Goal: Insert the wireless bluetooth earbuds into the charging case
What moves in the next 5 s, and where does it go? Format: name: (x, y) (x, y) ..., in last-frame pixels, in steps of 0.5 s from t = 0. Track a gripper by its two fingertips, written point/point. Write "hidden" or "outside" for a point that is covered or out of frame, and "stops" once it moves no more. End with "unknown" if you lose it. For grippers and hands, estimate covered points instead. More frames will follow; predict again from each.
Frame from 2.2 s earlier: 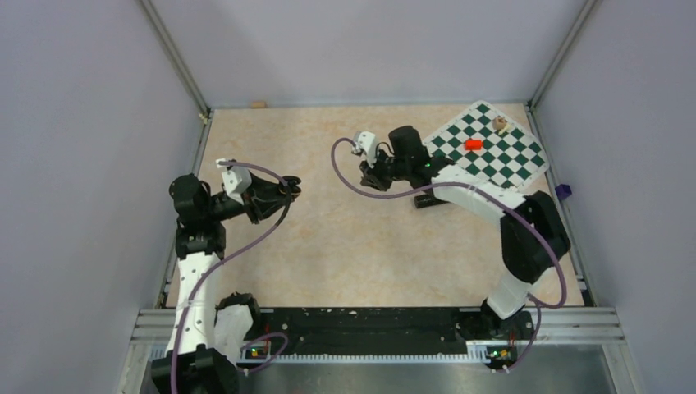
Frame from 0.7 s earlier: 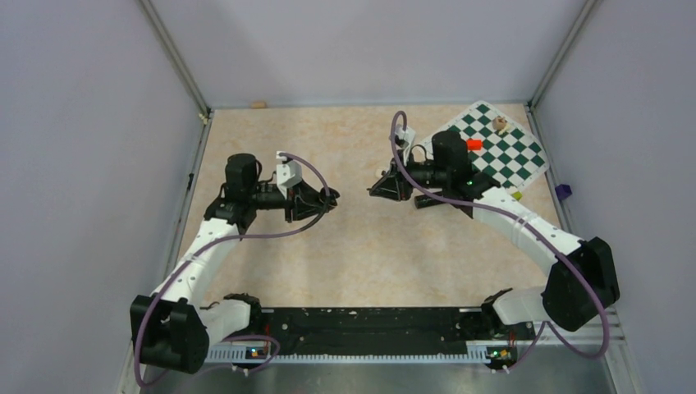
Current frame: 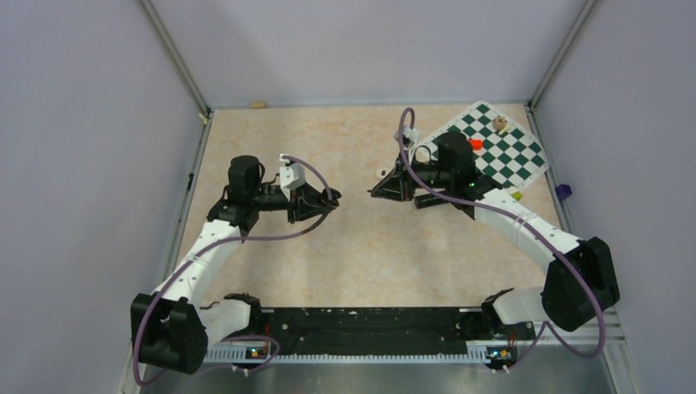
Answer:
black charging case: (332, 198) (336, 196) (346, 197) (354, 204) (357, 205) (357, 208) stops
black earbud: (370, 192) (368, 195) (367, 199) (366, 204) (364, 210) hidden hidden hidden hidden hidden hidden
robot's left gripper: (330, 202)/(331, 208) (334, 205)/(336, 212) (348, 202)/(348, 209) (354, 207)/(354, 213) (356, 209)/(356, 216) (357, 212)/(357, 219) stops
robot's right gripper: (372, 191)/(373, 189) (371, 198)/(372, 196) (371, 199)/(371, 197) (370, 204)/(370, 201) (365, 211)/(365, 208) (364, 209)/(364, 206) (361, 209)/(361, 207) (361, 213)/(361, 210) (358, 214)/(358, 211) (356, 213)/(356, 211) (353, 211)/(354, 209)

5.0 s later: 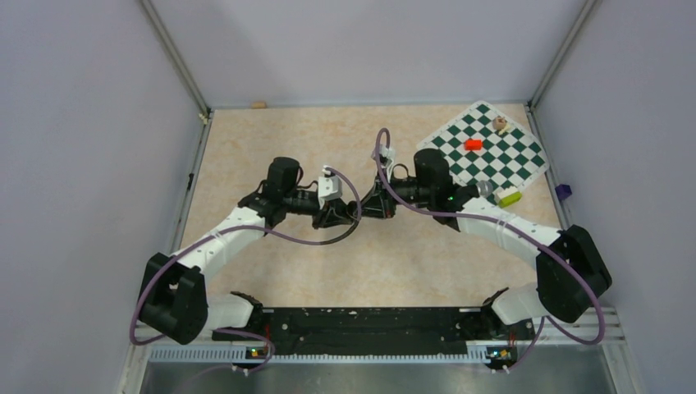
black charging case: (353, 210) (351, 213) (351, 210) (344, 200) (337, 195) (333, 194) stops
robot's left gripper: (353, 215)/(354, 221) (353, 217)/(353, 223) (349, 214)/(350, 220) (342, 203)/(342, 210) (334, 198)/(335, 205) stops
robot's right gripper: (353, 211)/(354, 209) (351, 203)/(352, 201) (354, 198)/(354, 197) (423, 248)/(421, 228) (441, 299)/(422, 277) (447, 312)/(426, 302) (448, 314)/(429, 305) (444, 312)/(434, 308) (438, 312)/(434, 310) (401, 298)/(398, 294) (378, 254)/(378, 250)

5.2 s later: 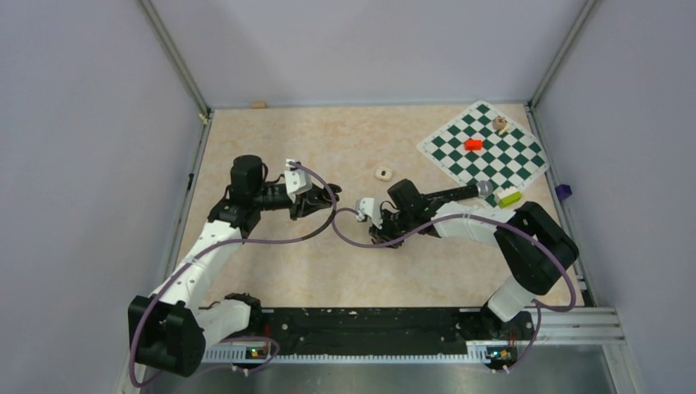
robot's right gripper: (376, 245)/(377, 238) (380, 237)/(378, 219) (391, 245)/(386, 230) (376, 242)/(370, 225) (369, 237)/(366, 219) (368, 238)/(367, 219) (384, 241)/(380, 226) (383, 239)/(378, 227) (379, 238)/(375, 228) (373, 234)/(372, 231) (373, 226)/(372, 223)

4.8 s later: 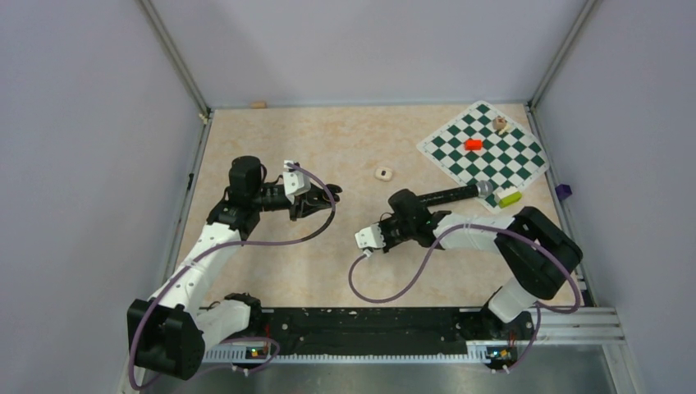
black earbud: hidden hidden (360, 214) (349, 202) (345, 200) hidden hidden hidden hidden hidden hidden
robot's left gripper: (330, 196)/(332, 203) (332, 198)/(333, 205) (333, 201)/(334, 208) (335, 204)/(336, 211) (337, 206)/(338, 213) stops
robot's right gripper: (374, 235)/(373, 232) (372, 213)/(372, 210) (363, 215)/(363, 212) (352, 202)/(352, 199) (347, 200)/(346, 197) (342, 203)/(342, 201) stops

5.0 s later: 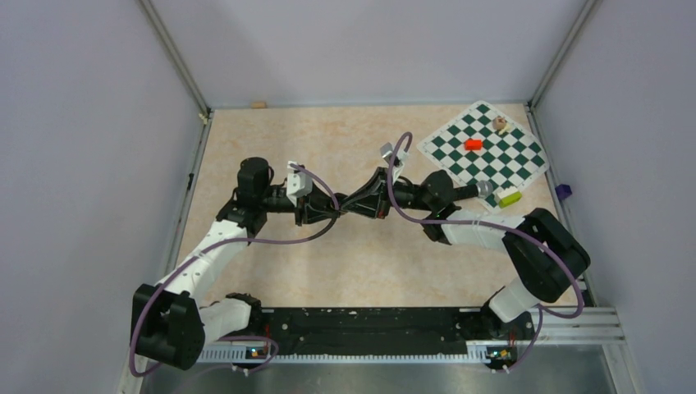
black charging case: (339, 202) (340, 204) (341, 205) (343, 206) (344, 207) (343, 211) (343, 213) (344, 201) (343, 174) (341, 191) (341, 192)
robot's left gripper: (341, 206)/(341, 213) (341, 208)/(341, 215) (342, 209)/(342, 216) (343, 210)/(342, 217) (342, 210)/(341, 218) (342, 211)/(342, 218) (342, 212)/(342, 220) (342, 200)/(343, 206) (344, 180)/(347, 182) (340, 193)/(345, 194) (332, 191)/(352, 193)
robot's right gripper: (340, 205)/(340, 202) (340, 205)/(340, 201) (339, 206)/(339, 199) (347, 204)/(345, 194) (353, 191)/(358, 174) (349, 202)/(355, 184) (374, 236)/(356, 203) (404, 228)/(387, 186) (456, 151)/(487, 122) (460, 174)/(492, 150) (465, 171)/(499, 150)

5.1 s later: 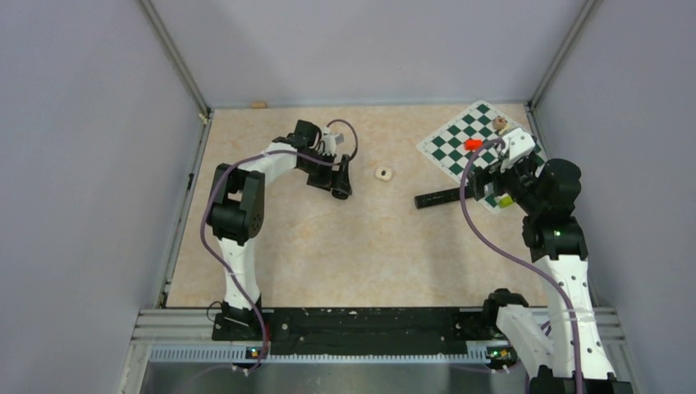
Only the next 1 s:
robot's left gripper: (330, 190)/(350, 192) (268, 152)/(293, 157) (216, 139)/(256, 151)
robot's right gripper: (467, 169)/(501, 150) (491, 137)/(535, 125) (505, 140)/(556, 127)

